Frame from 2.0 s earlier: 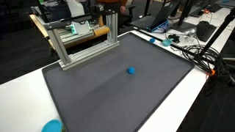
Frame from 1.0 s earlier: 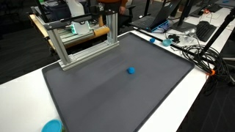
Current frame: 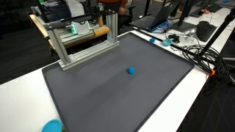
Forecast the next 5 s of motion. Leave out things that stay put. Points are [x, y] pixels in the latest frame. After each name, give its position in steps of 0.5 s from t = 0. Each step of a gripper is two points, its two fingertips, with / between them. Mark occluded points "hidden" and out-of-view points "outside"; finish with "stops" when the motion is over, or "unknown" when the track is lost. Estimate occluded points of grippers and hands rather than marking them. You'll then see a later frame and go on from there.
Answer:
gripper: [88, 1]/outside [92, 4]/[107, 3] [93, 6]/[107, 5] [93, 9]/[105, 7] [94, 12]/[104, 10] [95, 13]/[104, 11] [96, 12]/[103, 11] [95, 12]/[104, 10] [96, 12]/[104, 11] [96, 12]/[104, 10] [97, 12]/[102, 11]

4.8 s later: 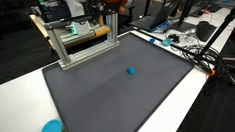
wooden roller with black grip: [102, 24] [104, 24] [118, 20] [123, 23] [124, 24] [125, 24] [126, 26] [130, 38] [126, 49] [129, 53] [130, 56]
gripper: [96, 12]/[102, 11] [98, 12]/[104, 10] [113, 5]/[120, 4] [120, 10]/[127, 9] [120, 10]/[127, 8] [120, 10]/[127, 8] [124, 11]/[131, 9] [126, 25]/[133, 23] [123, 36]/[130, 33] [126, 43]/[132, 41] [126, 44]/[132, 41]

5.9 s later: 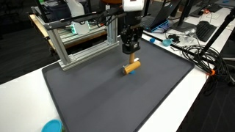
wooden roller with black grip: [131, 60] [130, 61] [130, 62] [130, 62] [130, 63] [131, 64] [132, 65] [137, 67] [140, 62] [133, 41] [131, 40]
gripper: [129, 50]/[135, 47] [128, 51]/[134, 49] [128, 52]/[134, 50] [128, 53]/[134, 50] [128, 53]/[134, 51] [130, 54]/[135, 51] [131, 56]/[136, 52] [134, 58]/[140, 55] [138, 51]/[143, 47] [133, 30]/[135, 26] [130, 28]/[131, 24]

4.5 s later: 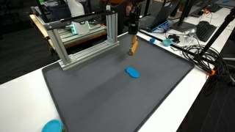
wooden roller with black grip: [133, 41] [131, 40] [132, 40] [133, 38] [132, 42] [134, 48] [134, 55] [135, 60] [134, 62] stops
gripper: [134, 30]/[136, 27] [131, 28]/[131, 24] [135, 28]/[134, 25] [138, 23]/[134, 20] [140, 29]/[133, 25] [141, 35]/[135, 31] [142, 46]/[135, 42] [142, 49]/[135, 45] [141, 54]/[134, 50] stops

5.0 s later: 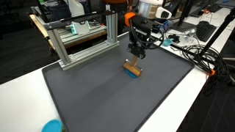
wooden roller with black grip: [134, 63] [134, 63] [136, 61] [139, 59] [140, 56] [136, 58] [135, 63] [134, 65] [130, 67] [126, 68] [133, 63]
gripper: [140, 54]/[134, 51] [140, 55]/[133, 51] [140, 54]/[134, 51] [144, 52]/[138, 48] [144, 46]/[137, 43] [141, 49]/[135, 46] [137, 56]/[132, 52] [137, 57]/[132, 52] [133, 59]/[129, 54] [128, 61]/[124, 56] [138, 52]/[133, 47]

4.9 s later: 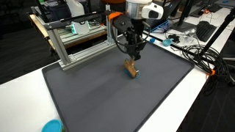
wooden roller with black grip: [132, 63] [135, 61] [134, 64] [133, 65] [133, 65] [131, 65] [127, 67] [124, 67] [128, 56] [126, 42] [122, 37]
gripper: [135, 55]/[130, 50] [139, 52]/[134, 48] [136, 56]/[132, 52] [135, 57]/[131, 52] [135, 57]/[131, 52] [134, 58]/[130, 53] [127, 60]/[124, 55] [125, 61]/[123, 55] [131, 46]/[131, 42] [125, 28]/[128, 25] [116, 24]/[121, 22]

